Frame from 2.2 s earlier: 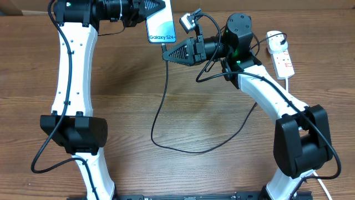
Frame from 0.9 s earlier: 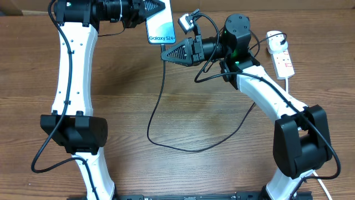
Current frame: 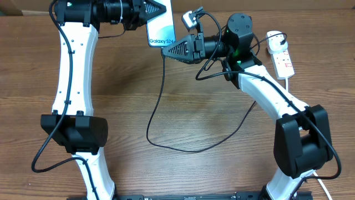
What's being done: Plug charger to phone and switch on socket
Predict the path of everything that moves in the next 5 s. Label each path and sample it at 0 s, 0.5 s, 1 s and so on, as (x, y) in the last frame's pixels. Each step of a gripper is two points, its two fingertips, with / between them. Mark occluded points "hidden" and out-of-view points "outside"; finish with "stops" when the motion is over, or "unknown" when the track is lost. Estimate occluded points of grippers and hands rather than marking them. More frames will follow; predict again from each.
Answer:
Galaxy smartphone: (160, 22) (161, 22) (156, 19) (160, 26) (168, 37) (175, 47) (178, 50) (184, 55) (186, 58) stops
black charger cable: (214, 88) (214, 88) (213, 87) (213, 88) (215, 90) (216, 92) (217, 93) stops
robot's left gripper: (164, 11)/(164, 11) (164, 9)/(164, 9) (157, 7)/(157, 7) (162, 20)/(162, 20) (173, 36)/(173, 35) (179, 44)/(179, 44) (181, 46)/(181, 46) (189, 53)/(189, 53) (185, 55)/(185, 55) (184, 55)/(186, 55) (181, 58)/(184, 55)
robot's right gripper: (165, 51)/(165, 51) (166, 44)/(166, 48) (173, 43)/(173, 46) (190, 36)/(190, 44) (192, 45)/(198, 56) (194, 50)/(203, 61) stops

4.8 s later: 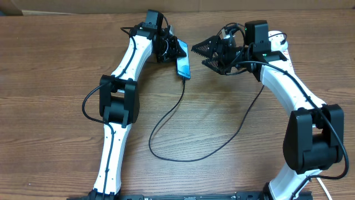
robot's left gripper: (182, 57)/(185, 55) (180, 58)/(185, 55) (178, 58)/(184, 55) (160, 57)/(166, 54) (103, 26)/(130, 21) (97, 32)/(126, 28) (101, 33)/(128, 27) (104, 33)/(131, 27) stops
robot's right gripper: (194, 50)/(203, 61) (194, 50)/(203, 62) (194, 50)/(203, 61) (195, 57)/(206, 68) (219, 47)/(242, 59) (294, 30)/(316, 52) (320, 29)/(337, 54) (305, 42)/(322, 63) (298, 45)/(313, 65) (291, 51)/(306, 70) (289, 51)/(304, 70)

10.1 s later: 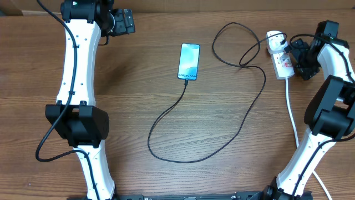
robot's right gripper: (285, 54)/(299, 73) (284, 56)/(297, 75) (294, 48)/(309, 68) (304, 41)/(319, 61) (290, 53)/(304, 72) (288, 52)/(302, 71) stops

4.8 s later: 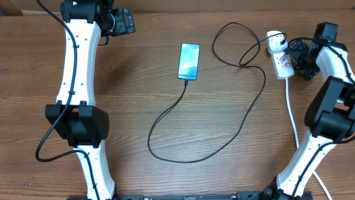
robot's right gripper: (286, 54)/(301, 72) (284, 55)/(299, 73) (284, 57)/(299, 75) (320, 27)/(340, 53) (288, 59)/(318, 80) (278, 91)/(310, 108) (275, 93)/(309, 110) (277, 90)/(308, 103) (266, 102)/(293, 110) (258, 110)/(284, 113) (260, 110)/(286, 112)

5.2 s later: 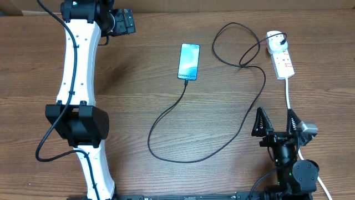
robot's left gripper: (104, 34)/(131, 27) (104, 34)/(131, 27) (104, 34)/(131, 27) (104, 34)/(131, 27) (104, 34)/(131, 27) (104, 34)/(131, 27) (104, 34)/(131, 27) (104, 38)/(131, 32) (101, 49)/(130, 44) (101, 35)/(132, 31) (101, 66)/(130, 63)
robot's right gripper: (261, 109)/(288, 110) (260, 107)/(288, 108) (255, 111)/(284, 111) stops

